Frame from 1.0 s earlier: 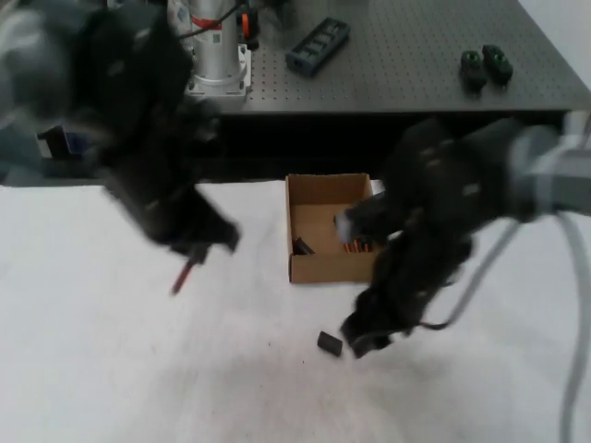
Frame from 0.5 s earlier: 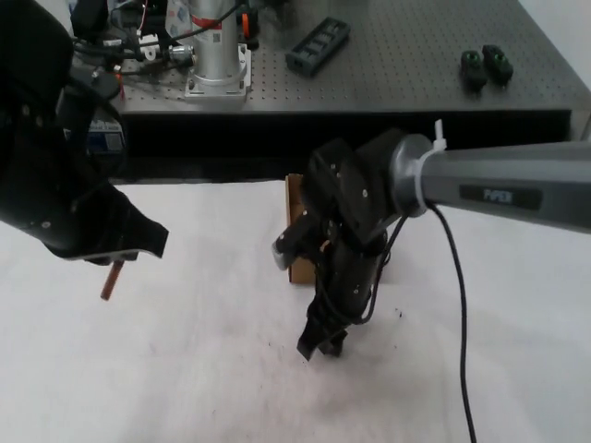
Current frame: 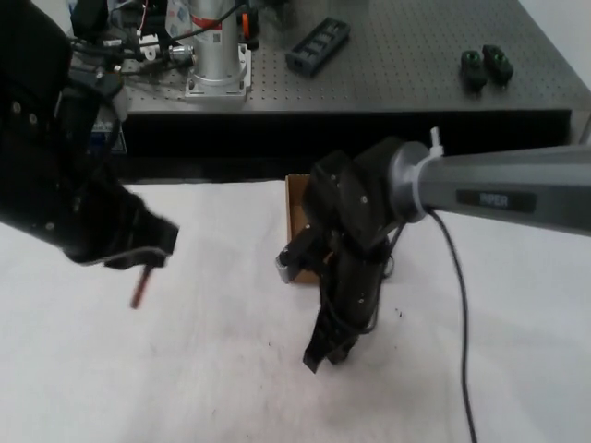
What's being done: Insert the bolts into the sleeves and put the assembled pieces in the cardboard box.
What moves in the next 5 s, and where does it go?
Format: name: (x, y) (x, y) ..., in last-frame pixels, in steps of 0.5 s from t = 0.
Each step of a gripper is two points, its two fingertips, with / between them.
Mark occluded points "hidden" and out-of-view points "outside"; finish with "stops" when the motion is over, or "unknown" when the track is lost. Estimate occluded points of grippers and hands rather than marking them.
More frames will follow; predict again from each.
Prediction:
copper bolt: (145, 278) (200, 244) (255, 209) (309, 175) (313, 189) (350, 164) (333, 227) (330, 242) stops
black sleeve: (333, 353) (325, 315) (317, 277) (309, 238) (313, 220) (349, 155) hidden (328, 240) stops
left gripper: (144, 261)/(158, 264) (200, 229)/(209, 227) (257, 197)/(261, 190) (313, 165)/(312, 153) (320, 181)/(319, 167) (268, 267)/(268, 245) (162, 401)/(165, 376) outside outside outside outside
right gripper: (330, 360)/(341, 351) (321, 322)/(329, 311) (312, 284)/(317, 271) (304, 246)/(306, 231) (307, 226)/(307, 211) (342, 162)/(345, 149) (324, 222)/(335, 216) (355, 241)/(356, 225) (449, 403)/(449, 384) outside outside

